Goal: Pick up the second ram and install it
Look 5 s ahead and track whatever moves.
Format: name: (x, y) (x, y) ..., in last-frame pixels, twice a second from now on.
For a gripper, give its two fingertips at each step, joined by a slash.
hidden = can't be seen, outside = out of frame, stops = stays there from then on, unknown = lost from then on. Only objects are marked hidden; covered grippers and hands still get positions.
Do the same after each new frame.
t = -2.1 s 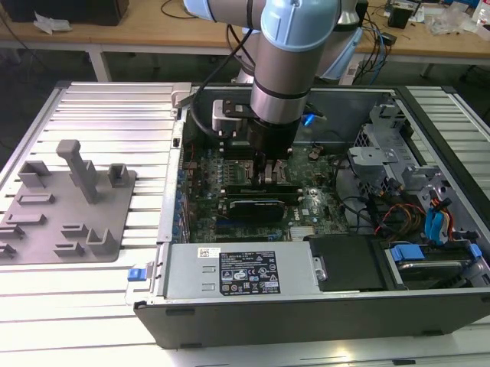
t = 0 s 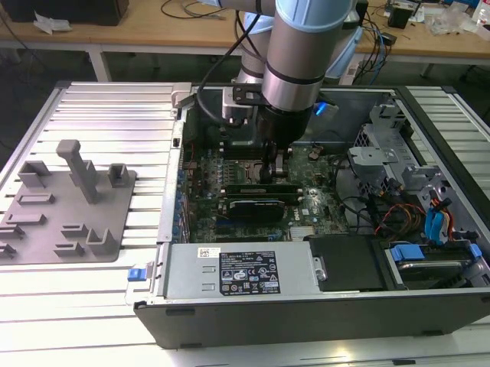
gripper: (260, 189)/(260, 192) (260, 190)/(260, 190) (260, 190)/(260, 190) (260, 190)/(260, 190) (261, 190)/(261, 190) (268, 190)/(268, 190) (277, 190)/(277, 190) (286, 190)/(286, 190) (292, 190)/(292, 190) (291, 193)/(291, 193) (290, 194)/(290, 194)

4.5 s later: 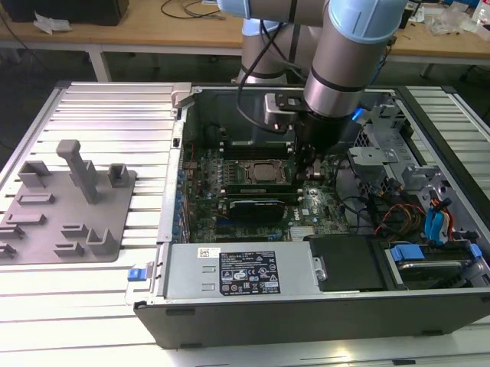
gripper: (291, 193)/(291, 193) (290, 194)/(290, 194) (289, 195)/(289, 195) (289, 196)/(289, 196) (290, 192)/(290, 192) (288, 191)/(288, 191) (266, 192)/(266, 192) (251, 192)/(251, 192) (244, 192)/(244, 192) (241, 192)/(241, 192) (240, 193)/(240, 193)

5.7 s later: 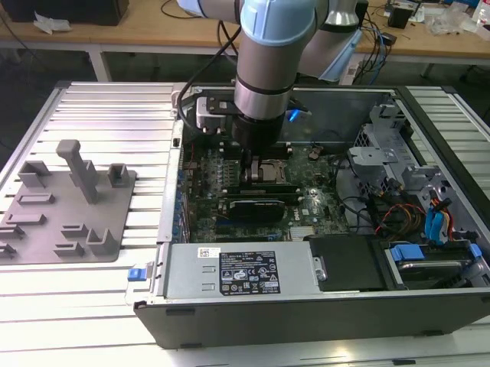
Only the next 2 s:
gripper: (239, 194)/(239, 194) (239, 195)/(239, 195) (240, 189)/(240, 189) (241, 187)/(241, 187) (261, 187)/(261, 187)

